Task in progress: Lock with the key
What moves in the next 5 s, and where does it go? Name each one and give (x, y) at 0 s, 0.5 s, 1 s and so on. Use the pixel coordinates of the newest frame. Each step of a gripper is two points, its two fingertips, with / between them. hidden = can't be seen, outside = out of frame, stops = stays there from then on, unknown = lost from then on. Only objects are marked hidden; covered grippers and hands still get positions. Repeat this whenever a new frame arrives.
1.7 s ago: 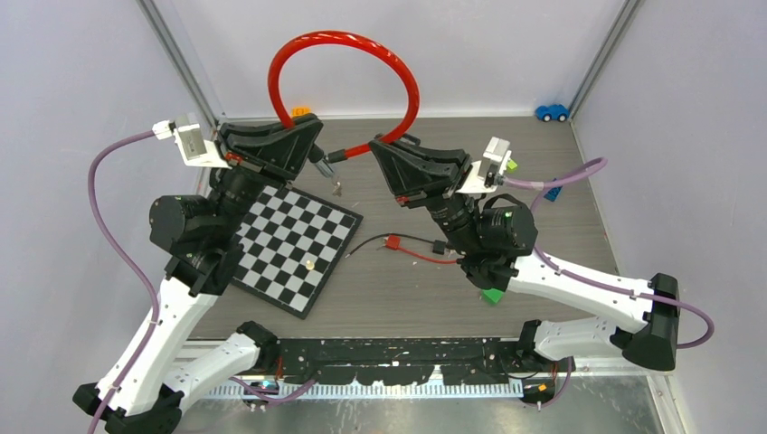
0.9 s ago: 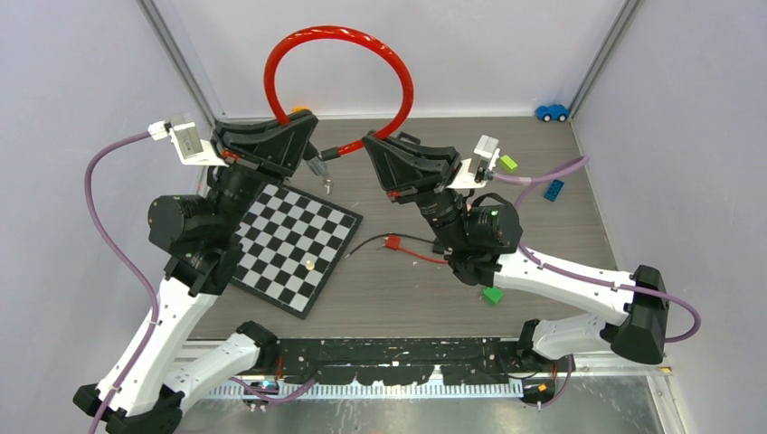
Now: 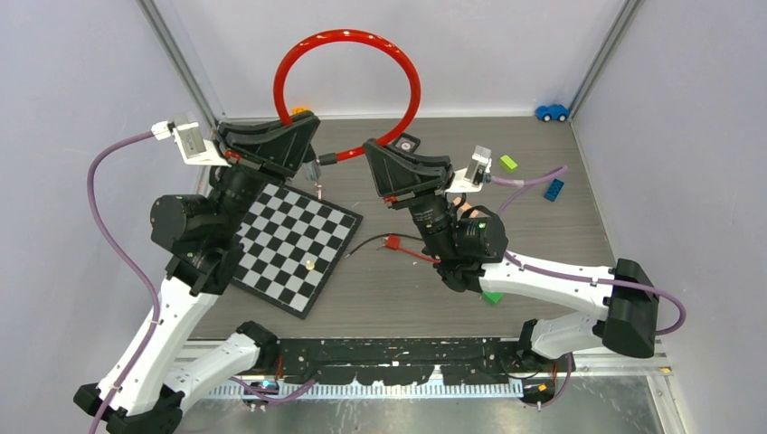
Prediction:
thick red cable lock: (348, 103) (351, 104) (355, 106) (356, 108) (355, 107) (353, 107) (350, 107) (351, 109) (348, 108) (339, 104) (328, 100)
small silver keys: (319, 189) (328, 190) (337, 191) (339, 192) (339, 192) (336, 192) (329, 191) (323, 191) (320, 190) (319, 186) (322, 183)
robot's right gripper: (365, 144)/(368, 141) (348, 159)/(354, 153) (343, 165)/(353, 154) (354, 160)/(364, 148) (356, 151)/(361, 145) (356, 148)/(358, 146) (349, 151)/(351, 148) (348, 152)/(349, 150) (343, 161)/(345, 159) (341, 151)/(343, 148) (335, 136)/(337, 132)

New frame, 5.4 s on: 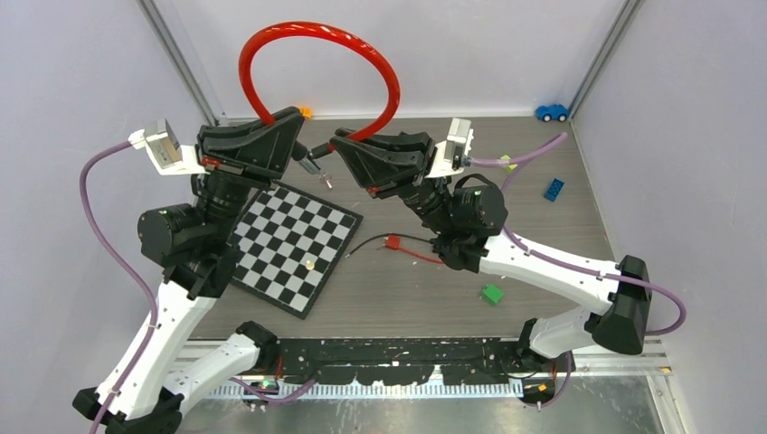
thick red cable lock: (319, 96) (327, 103) (354, 109) (354, 113) (353, 117) stops
small silver keys: (326, 181) (328, 189) (337, 194) stops
robot's left gripper: (303, 108)/(305, 112) (310, 112)/(312, 115) (323, 117)/(325, 121) (323, 119)/(325, 122) stops
robot's right gripper: (332, 138)/(335, 133) (338, 150)/(341, 145) (338, 176)/(345, 160) (346, 191)/(357, 168) (352, 181)/(354, 164) (348, 189)/(345, 172) (340, 189)/(336, 174) (336, 194)/(330, 181) (333, 193)/(331, 189) (329, 196)/(328, 194) (330, 188)/(330, 187)

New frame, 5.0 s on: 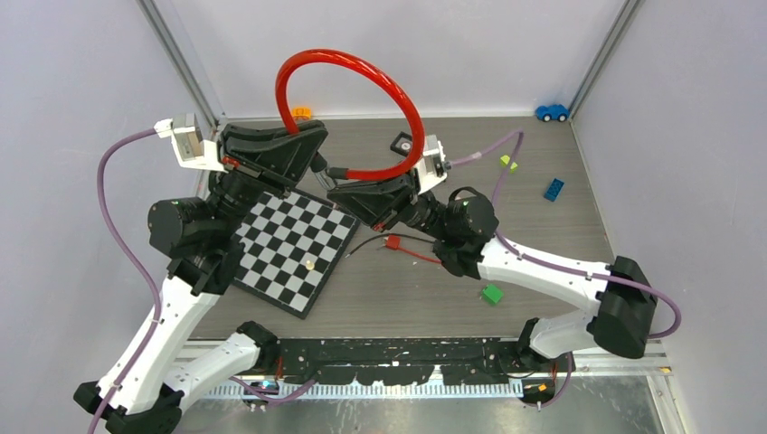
thick red cable lock: (350, 119) (345, 114) (333, 124) (344, 132) (347, 127) (345, 118) (355, 132) (368, 151) (369, 156) (373, 153) (376, 152)
small silver keys: (334, 198) (327, 191) (319, 180) (327, 186) (344, 207) (363, 233) hidden hidden hidden (403, 289) (403, 289)
robot's left gripper: (321, 123)/(322, 126) (316, 119)/(319, 122) (312, 116)/(314, 119) (315, 120)/(318, 122) (317, 128)/(320, 131) (309, 126)/(312, 128) (316, 132)/(319, 134) (332, 160)/(335, 162) (336, 173)/(340, 174) (341, 165)/(344, 166) (344, 163)/(347, 164)
robot's right gripper: (330, 189)/(330, 188) (324, 181)/(325, 179) (319, 171)/(321, 170) (328, 172)/(330, 171) (352, 209)/(353, 209) (367, 232)/(369, 231) (399, 262)/(400, 262) (397, 285)/(402, 283) (400, 264)/(423, 260) (390, 213)/(405, 218) (378, 183)/(384, 190)

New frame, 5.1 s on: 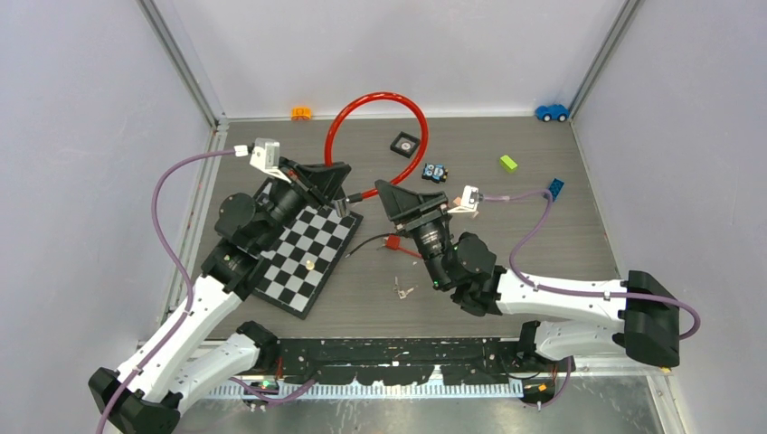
thick red cable lock: (376, 152) (382, 156) (388, 159) (392, 162) (398, 163) (421, 155) (400, 174) (393, 187) stops
robot's left gripper: (344, 163)/(347, 164) (343, 164)/(346, 165) (349, 168)/(352, 170) (359, 184)/(362, 186) (337, 172)/(362, 185) (295, 195)/(331, 198) (299, 226)/(336, 229) (305, 235)/(341, 236) (307, 236)/(343, 236) stops
robot's right gripper: (379, 181)/(384, 188) (374, 184)/(379, 193) (384, 178)/(385, 180) (406, 184)/(408, 186) (407, 180)/(410, 182) (431, 169)/(434, 171) (398, 177)/(422, 187) (433, 186)/(464, 194) (437, 235)/(461, 238) (431, 253)/(451, 254) (438, 251)/(453, 252)

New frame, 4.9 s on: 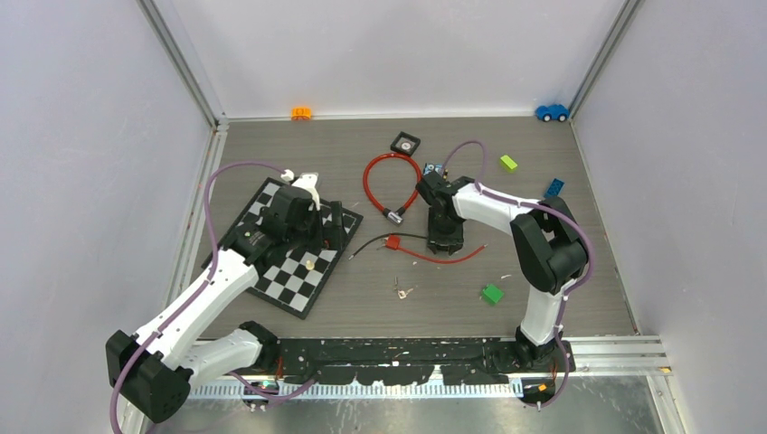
thin black cable lock: (404, 242) (404, 242) (412, 230) (402, 221) (383, 232) (378, 231) (377, 229) (370, 229) stops
robot's left gripper: (311, 236)/(346, 236) (312, 236)/(347, 237) (307, 225)/(343, 228) (314, 194)/(346, 209) (355, 198)/(375, 216) (368, 212)/(378, 225) (373, 223)/(374, 224) (364, 218)/(365, 220) stops
robot's right gripper: (437, 252)/(451, 253) (440, 248)/(451, 248) (450, 223)/(462, 222) (443, 207)/(455, 204) (416, 215)/(427, 210) (414, 211)/(424, 207) (415, 210)/(426, 206) (417, 224)/(433, 209) (413, 246)/(422, 221) (395, 236)/(405, 209) (390, 242)/(399, 216)

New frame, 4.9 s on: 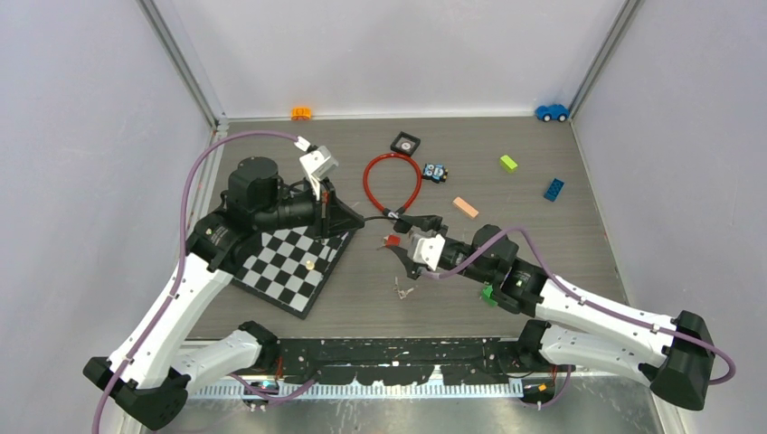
robot's left gripper: (363, 221)/(364, 222) (364, 219)/(365, 220) (364, 218)/(365, 219) (365, 217)/(366, 218) (362, 212)/(369, 221) (354, 212)/(367, 232) (347, 232)/(353, 240) (349, 231)/(349, 232) (353, 219)/(354, 221) stops
robot's right gripper: (390, 243)/(398, 216) (396, 233)/(405, 210) (394, 231)/(404, 211) (395, 226)/(406, 207) (398, 220)/(407, 208) (403, 220)/(413, 208) (406, 222)/(416, 209) (406, 225)/(416, 212) (395, 228)/(407, 214) (396, 230)/(408, 215) (392, 233)/(406, 214)

